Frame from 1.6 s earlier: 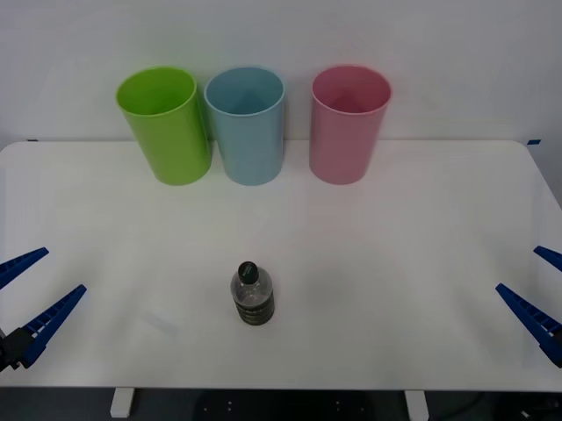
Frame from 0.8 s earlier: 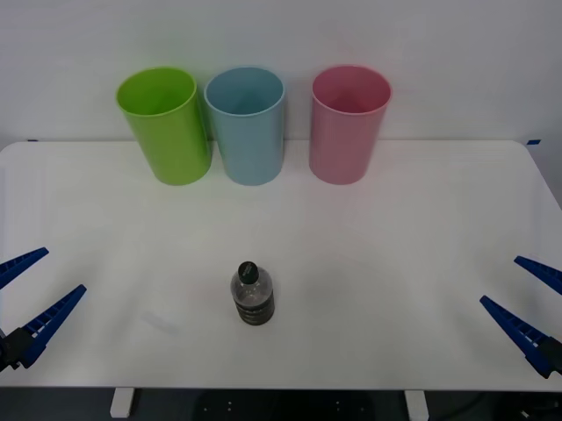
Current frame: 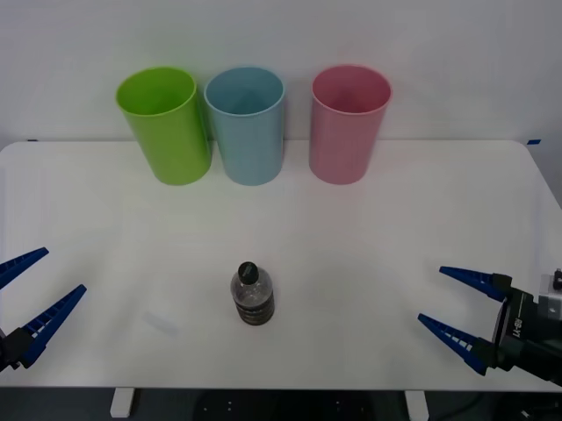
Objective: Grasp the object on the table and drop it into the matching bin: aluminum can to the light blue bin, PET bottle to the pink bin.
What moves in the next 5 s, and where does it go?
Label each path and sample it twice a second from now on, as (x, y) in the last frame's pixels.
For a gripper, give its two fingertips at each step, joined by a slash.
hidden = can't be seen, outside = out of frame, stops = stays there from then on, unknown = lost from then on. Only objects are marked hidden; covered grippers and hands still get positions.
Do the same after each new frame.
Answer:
PET bottle with black cap: (253, 296) (253, 296) (253, 296) (253, 296) (253, 296) (253, 296) (253, 296) (253, 296) (256, 290) (258, 286) (274, 262)
robot's right gripper: (419, 316)/(437, 272) (379, 323)/(395, 272) (340, 333)/(356, 277) (298, 331)/(317, 277) (273, 327)/(294, 274) (255, 322)/(279, 270) (239, 314)/(263, 266) (232, 312)/(257, 264) (237, 300)/(251, 275) (242, 289)/(248, 278) (261, 260)/(267, 251)

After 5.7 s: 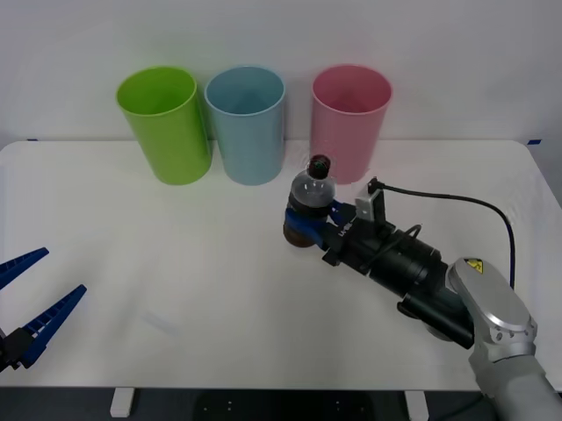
PET bottle with black cap: (309, 203) (337, 164) (360, 120) (375, 73) (380, 37) (379, 23) (368, 55) (353, 106) (341, 134) (337, 130) (338, 130)
robot's right gripper: (291, 204)/(298, 198) (318, 166)/(326, 160) (338, 124)/(346, 119) (353, 75)/(363, 69) (361, 38)/(371, 34) (363, 23)/(373, 21) (356, 24)/(366, 22) (348, 26)/(370, 22) (332, 30)/(378, 19) (330, 29)/(375, 17) (331, 44)/(376, 29)

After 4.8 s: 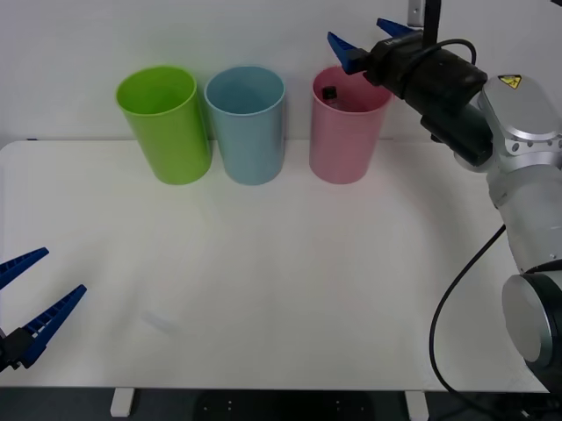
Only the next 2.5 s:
robot's right gripper: (331, 34)/(376, 22) (330, 71)/(372, 50) (335, 127)/(371, 94) (348, 176)/(379, 135) (372, 219)/(401, 176) (396, 258)/(425, 212)

